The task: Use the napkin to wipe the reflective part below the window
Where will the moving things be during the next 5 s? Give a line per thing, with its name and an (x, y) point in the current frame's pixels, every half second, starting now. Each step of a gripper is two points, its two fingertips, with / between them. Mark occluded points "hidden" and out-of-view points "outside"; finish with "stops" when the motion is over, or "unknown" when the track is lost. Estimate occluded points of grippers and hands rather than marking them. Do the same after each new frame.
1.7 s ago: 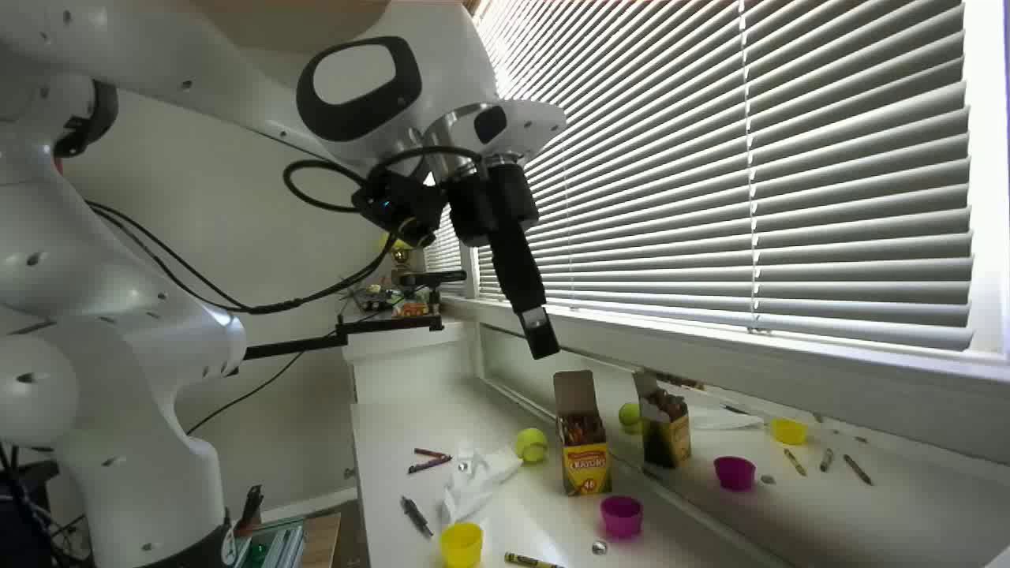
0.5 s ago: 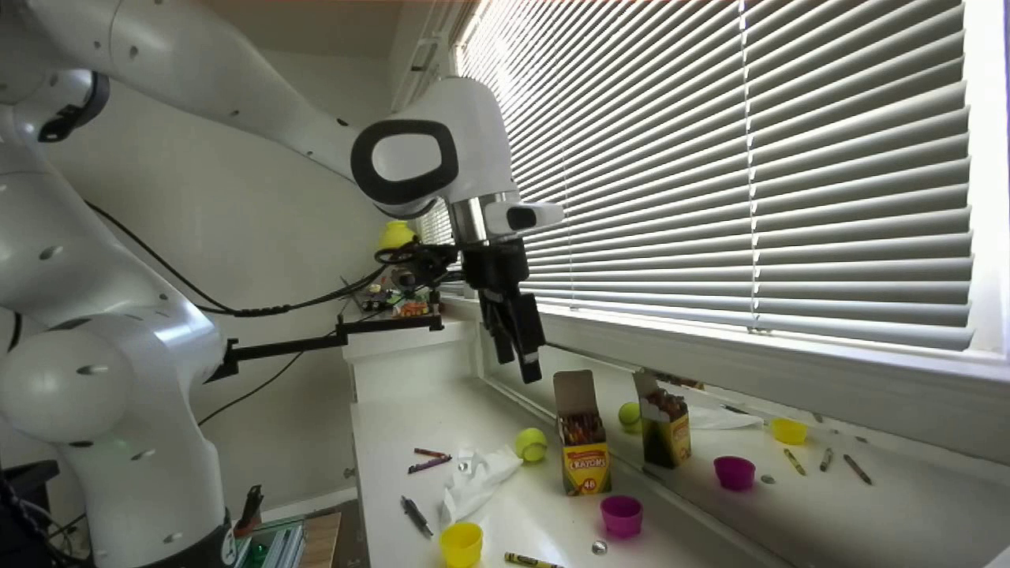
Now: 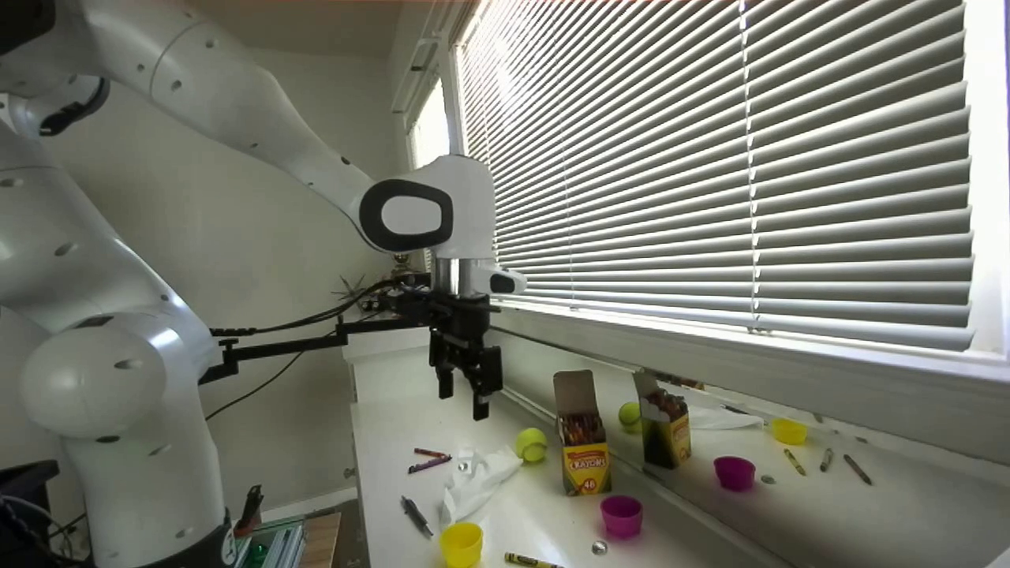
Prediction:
white paper napkin: (475, 481) (475, 481) (475, 481) (475, 481) (475, 481) (475, 481) (475, 482) (478, 484) (492, 481) (523, 456) (558, 438)
gripper: (479, 417)/(448, 397) (474, 424)/(441, 405) (474, 431)/(437, 417) (473, 441)/(435, 430) (481, 449)/(442, 441) (483, 468)/(441, 462) (490, 472)/(450, 469) (481, 493)/(463, 491) (487, 488)/(486, 488) (527, 461)/(526, 460) (548, 445)/(548, 445)

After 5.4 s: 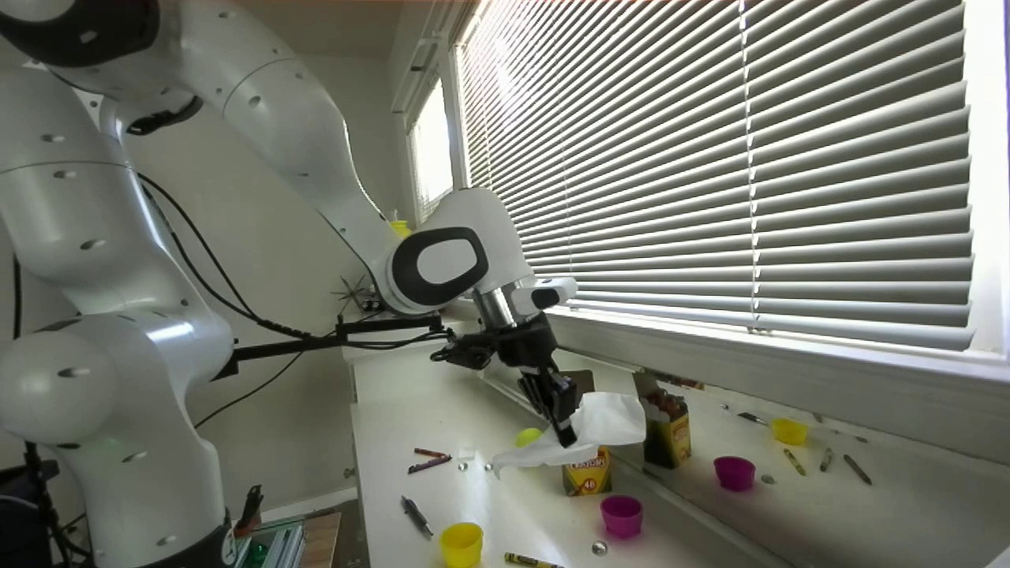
white paper napkin: (581, 431) (614, 412) (624, 417) (633, 416) (642, 413) (646, 419) (663, 436) (681, 453) (646, 417) (663, 417) (704, 443)
gripper: (568, 442)/(568, 442) (602, 419)/(601, 418) (611, 428)/(611, 427) (624, 428)/(623, 427) (649, 414)/(649, 414) (655, 428)/(654, 428) (679, 466)/(678, 466) (692, 459)/(692, 459) (647, 413)/(646, 413) (669, 414)/(668, 414) (711, 458)/(710, 457)

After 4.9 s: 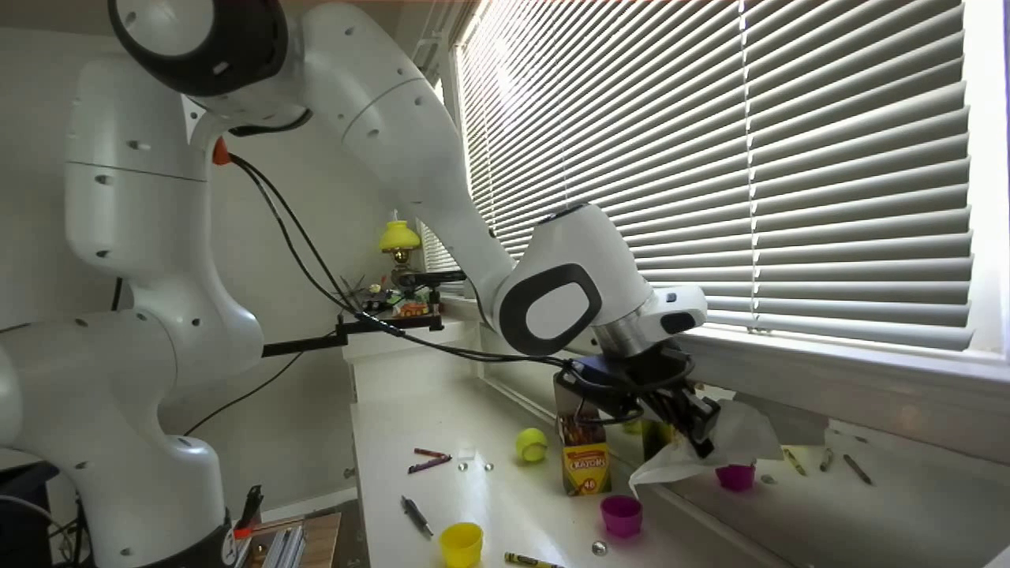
white paper napkin: (710, 445) (688, 440) (666, 434) (646, 429) (654, 432) (661, 434) (654, 423) (630, 395) (676, 411) (682, 427) (593, 442)
gripper: (704, 451)/(703, 451) (704, 452)/(704, 451) (664, 440)/(663, 439) (650, 428)/(649, 428) (714, 447)/(714, 447) (725, 446)/(724, 446) (645, 412)/(644, 412) (635, 390)/(634, 390) (683, 413)/(682, 412) (669, 434)/(668, 434) (586, 446)/(585, 446)

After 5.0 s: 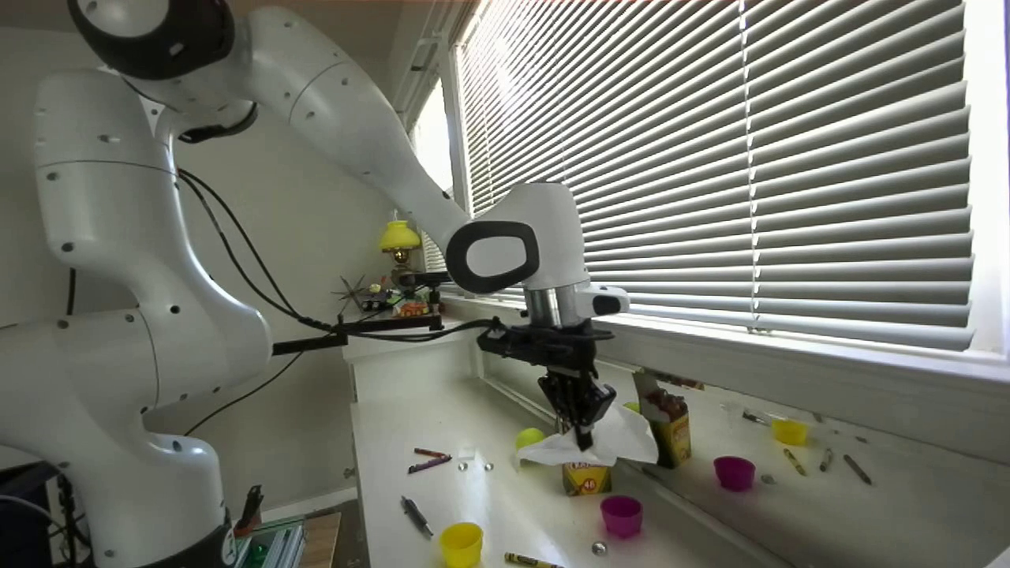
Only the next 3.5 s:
white paper napkin: (593, 442) (534, 440) (521, 446) (512, 471) (510, 495) stops
gripper: (586, 446)/(585, 446) (526, 444)/(526, 443) (512, 449)/(511, 449) (502, 472)/(502, 471) (502, 499)/(502, 498) (509, 505)/(493, 500) (515, 461)/(476, 451) (507, 428)/(473, 414)

